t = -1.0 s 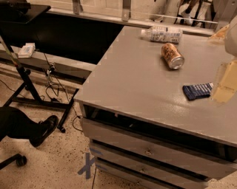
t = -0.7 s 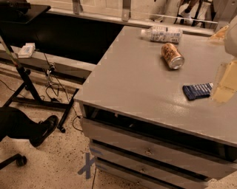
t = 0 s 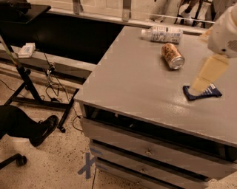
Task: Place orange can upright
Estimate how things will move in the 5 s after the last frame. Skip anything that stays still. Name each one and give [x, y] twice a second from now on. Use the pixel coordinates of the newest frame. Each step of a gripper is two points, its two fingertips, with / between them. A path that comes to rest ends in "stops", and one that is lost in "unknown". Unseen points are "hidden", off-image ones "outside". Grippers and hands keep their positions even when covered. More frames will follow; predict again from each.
orange can: [173, 56] [173, 56] [173, 56] [173, 56] [173, 56] [173, 56] [173, 56] [169, 55] [163, 49] [155, 44] [151, 41]
robot gripper with yellow fingers: [193, 93]/[199, 40] [178, 75]/[193, 36] [163, 57]/[188, 32] [152, 55]/[187, 36] [147, 55]/[185, 40] [149, 57]/[185, 43] [151, 61]/[184, 48] [155, 57]/[175, 48] [151, 49]/[168, 42] [144, 43]/[156, 35] [141, 40]/[151, 31]

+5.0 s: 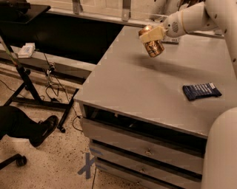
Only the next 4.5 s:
orange can: [151, 41] [154, 42] [158, 47] [159, 47] [159, 47] [159, 48] [156, 49] [156, 52] [157, 51] [158, 50]
robot gripper with yellow fingers: [141, 40]/[151, 31] [145, 42]/[152, 32] [150, 47]/[156, 35] [150, 47]/[157, 36] [151, 47]/[158, 36] [151, 47]/[157, 36] [149, 49]/[155, 38] [148, 51]/[155, 40] [149, 51]/[156, 41] [150, 52]/[157, 42]

